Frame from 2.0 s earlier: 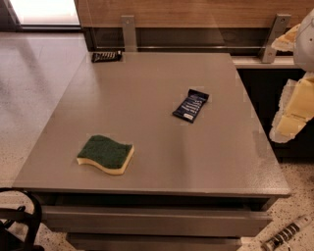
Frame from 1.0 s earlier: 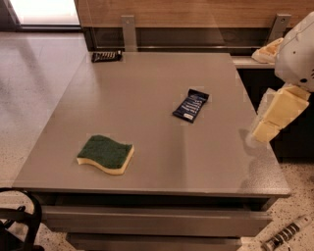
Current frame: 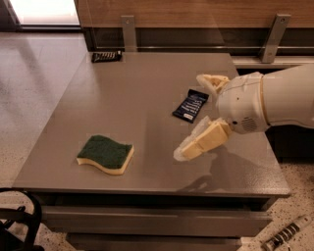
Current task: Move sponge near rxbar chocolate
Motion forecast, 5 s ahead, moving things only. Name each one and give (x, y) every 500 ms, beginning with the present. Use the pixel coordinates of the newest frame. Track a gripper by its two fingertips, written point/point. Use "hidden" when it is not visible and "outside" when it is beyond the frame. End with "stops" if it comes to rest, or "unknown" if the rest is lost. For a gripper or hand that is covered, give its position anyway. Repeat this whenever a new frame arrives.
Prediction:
green and yellow sponge: (105, 154) (105, 154) (105, 154) (105, 154) (105, 154) (105, 154) (105, 154) (105, 154) (105, 154) (104, 156) (99, 159)
robot gripper with cream fingers: (177, 156)/(198, 78) (161, 162)/(183, 84) (145, 169)/(168, 90) (131, 179)/(156, 101) (118, 186)/(144, 110) (110, 191)/(136, 118) (106, 194)/(132, 125) (105, 190)/(127, 130) (103, 188)/(120, 136) (102, 186)/(116, 141) (100, 178)/(112, 147)

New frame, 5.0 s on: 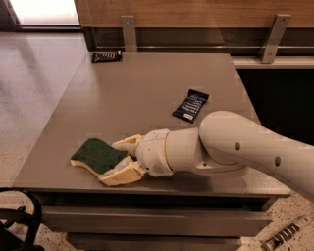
green and yellow sponge: (99, 159) (111, 143) (127, 115) (146, 81) (157, 54) (160, 46) (161, 44) (158, 44) (155, 47) (149, 51) (143, 54)
robot gripper with cream fingers: (100, 178)/(112, 147) (111, 162)/(124, 131) (127, 132)/(141, 104) (146, 95)/(160, 72) (156, 67)/(170, 49) (157, 57)/(169, 44) (158, 53)/(169, 42) (154, 52)/(165, 42) (151, 53)/(161, 44) (145, 57)/(154, 48) (140, 60)/(148, 51)

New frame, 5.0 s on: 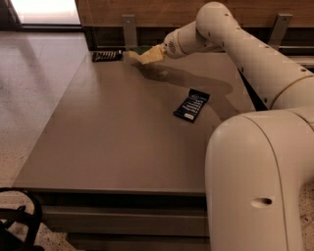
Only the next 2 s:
green and yellow sponge: (143, 54) (142, 56) (140, 56) (144, 59) (147, 61)
robot gripper with cream fingers: (140, 60)/(148, 51) (138, 61)/(147, 53) (137, 62)/(145, 53) (137, 63)/(146, 53) (134, 66)/(147, 53)

